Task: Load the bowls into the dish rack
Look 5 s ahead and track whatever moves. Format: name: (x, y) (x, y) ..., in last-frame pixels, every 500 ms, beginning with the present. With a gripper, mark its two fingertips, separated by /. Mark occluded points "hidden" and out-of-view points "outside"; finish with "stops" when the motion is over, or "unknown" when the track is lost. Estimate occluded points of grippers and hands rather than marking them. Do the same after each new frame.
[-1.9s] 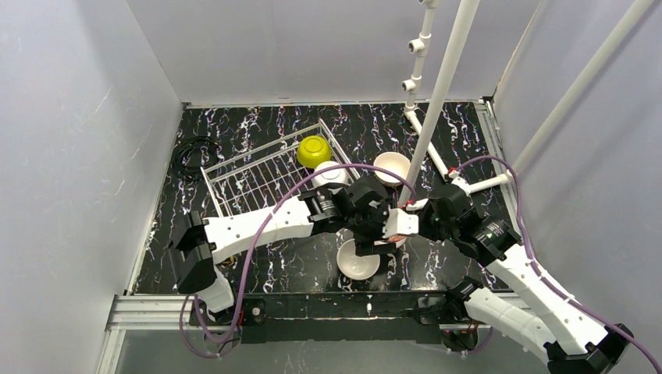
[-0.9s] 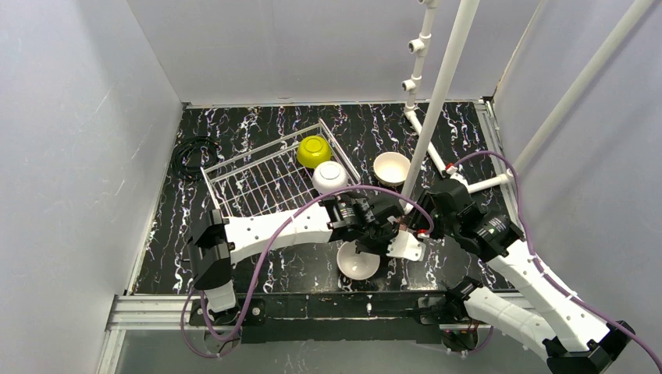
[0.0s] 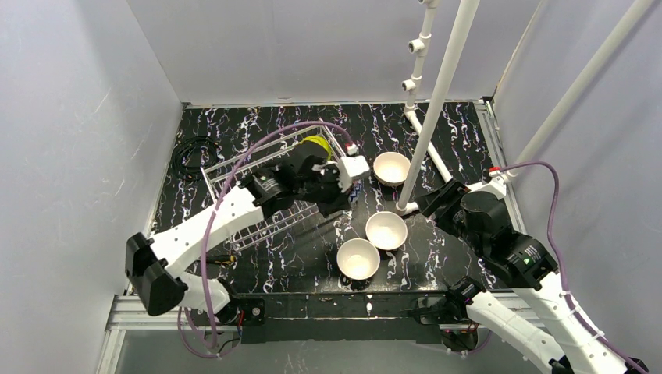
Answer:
blue patterned bowl with red interior: (349, 192) (314, 163) (294, 161) (299, 158) (297, 159) (295, 159) (294, 159) (291, 160) (288, 161) (283, 162) (278, 163)
robot's left gripper: (350, 205)/(351, 206) (322, 173)/(323, 173) (296, 149)/(297, 149) (304, 142)/(304, 141) (301, 145)/(301, 144) (296, 146)/(296, 145) (295, 145)/(295, 144) (294, 148)/(294, 147) (287, 153)/(287, 150) (277, 163)/(281, 155) (271, 177)/(277, 169)
robot's right gripper: (418, 198)/(436, 210) (415, 210)/(434, 221) (411, 215)/(431, 227) (415, 213)/(435, 224) (414, 211)/(435, 222) (416, 209)/(437, 220) (417, 207)/(438, 219) (418, 207)/(439, 218) (419, 207)/(440, 218) (422, 208)/(443, 219) (428, 205)/(449, 217)

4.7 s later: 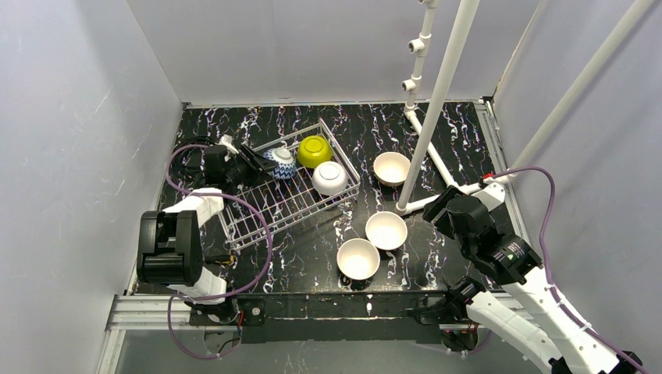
blue patterned bowl with red interior: (279, 163) (277, 163) (277, 166) (275, 169) (271, 172) (271, 174) (281, 168) (281, 167) (281, 166) (281, 165) hidden
robot's left gripper: (272, 171)/(278, 163) (271, 177)/(277, 169) (279, 183)/(284, 174) (286, 187)/(293, 173) (260, 171)/(280, 154) (249, 184)/(273, 170) (269, 175)/(284, 165) (272, 173)/(287, 163) (247, 156)/(272, 145) (273, 177)/(297, 175) (315, 189)/(336, 199)
robot's right gripper: (427, 205)/(448, 218) (429, 205)/(451, 218) (430, 206)/(451, 218) (430, 206)/(452, 219) (432, 208)/(454, 220) (423, 214)/(448, 223) (413, 223)/(436, 230) (408, 223)/(432, 230) (405, 228)/(425, 234) (405, 226)/(415, 230) (403, 230)/(410, 233)

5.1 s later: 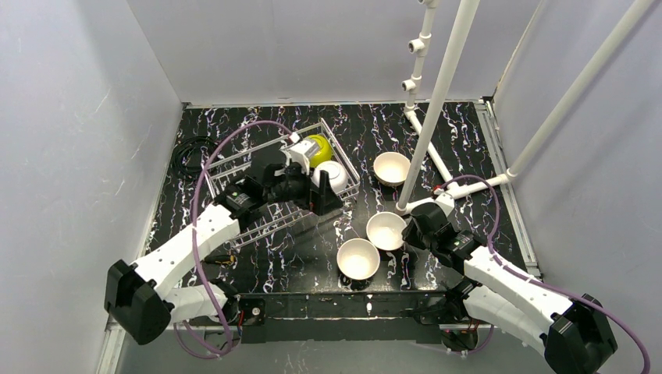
orange bowl with white interior: (386, 230) (393, 226) (397, 218) (395, 221) (392, 222) (383, 219) (352, 194) (317, 170) (304, 172) (308, 183) (307, 182)
robot's left gripper: (322, 193)/(343, 203) (360, 199)/(376, 220) (396, 200)/(392, 235) (391, 228)/(383, 250) (382, 243)/(381, 246) (374, 241)/(373, 243) (358, 212)/(359, 214) (315, 159)/(317, 159) (314, 161)/(315, 160) (316, 166)/(317, 165) (310, 169)/(310, 168)
robot's right gripper: (404, 231)/(408, 233) (413, 231)/(413, 231) (418, 222)/(418, 222) (416, 224)/(416, 224) (412, 223)/(412, 223) (401, 211)/(418, 218) (415, 194)/(434, 206) (419, 195)/(438, 207) (419, 197)/(439, 209) stops

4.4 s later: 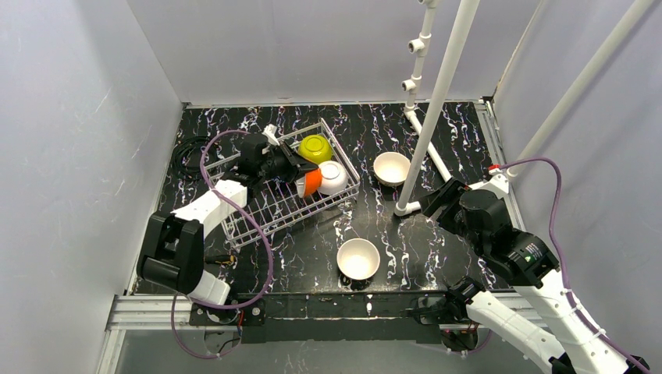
orange bowl with white interior: (308, 183) (307, 182) (306, 181) (305, 182) (306, 184) (306, 187) (306, 188) (304, 190) (299, 195) (294, 200) (296, 200)
robot's left gripper: (316, 167)/(317, 166) (310, 168)/(311, 167) (308, 166)/(308, 165) (307, 169)/(307, 168) (302, 177)/(303, 172) (290, 188)/(296, 176) (294, 176)/(300, 168) (296, 180)/(298, 177) (281, 189)/(284, 185) (273, 194)/(277, 189) (270, 202)/(275, 197)

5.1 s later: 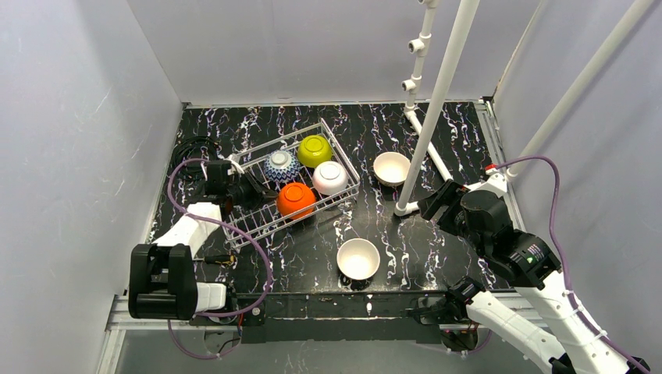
tan bowl with white interior: (358, 258) (358, 258) (358, 258) (358, 258) (359, 259) hidden hidden hidden (381, 231) hidden hidden
robot's left gripper: (275, 196)/(277, 195) (281, 198)/(282, 197) (271, 192)/(276, 188) (311, 198)/(322, 201) (345, 218)/(356, 229) (363, 226)/(374, 246) (382, 236)/(381, 265) (377, 242)/(376, 252) (376, 253)/(376, 256) (372, 250)/(372, 253) (344, 209)/(345, 211)
robot's right gripper: (420, 201)/(444, 212) (406, 210)/(430, 217) (386, 235)/(407, 238) (375, 255)/(392, 256) (376, 257)/(380, 257) (390, 252)/(390, 252) (399, 234)/(399, 234) (402, 231)/(402, 231) (395, 226)/(410, 229) (394, 208)/(416, 216) (412, 184)/(434, 196)

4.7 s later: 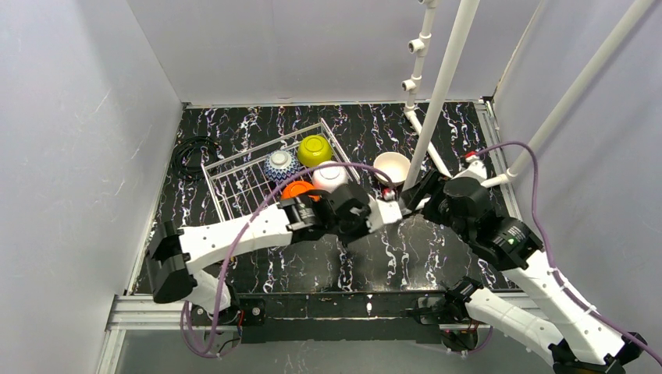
tan bowl with white interior: hidden hidden (265, 167) (263, 167) (257, 168) (254, 169) (251, 172) (247, 175) stops
robot's left gripper: (364, 232)/(364, 234) (321, 187)/(323, 188) (274, 157)/(275, 156) (257, 149)/(257, 148) (255, 146)/(255, 144) (254, 154)/(254, 153) (249, 159)/(249, 157) (244, 165)/(243, 161) (238, 168)/(239, 163) (234, 172)/(236, 168) (225, 177)/(227, 176)
robot's right gripper: (403, 193)/(426, 203) (414, 187)/(435, 198) (414, 189)/(436, 200) (419, 189)/(442, 202) stops

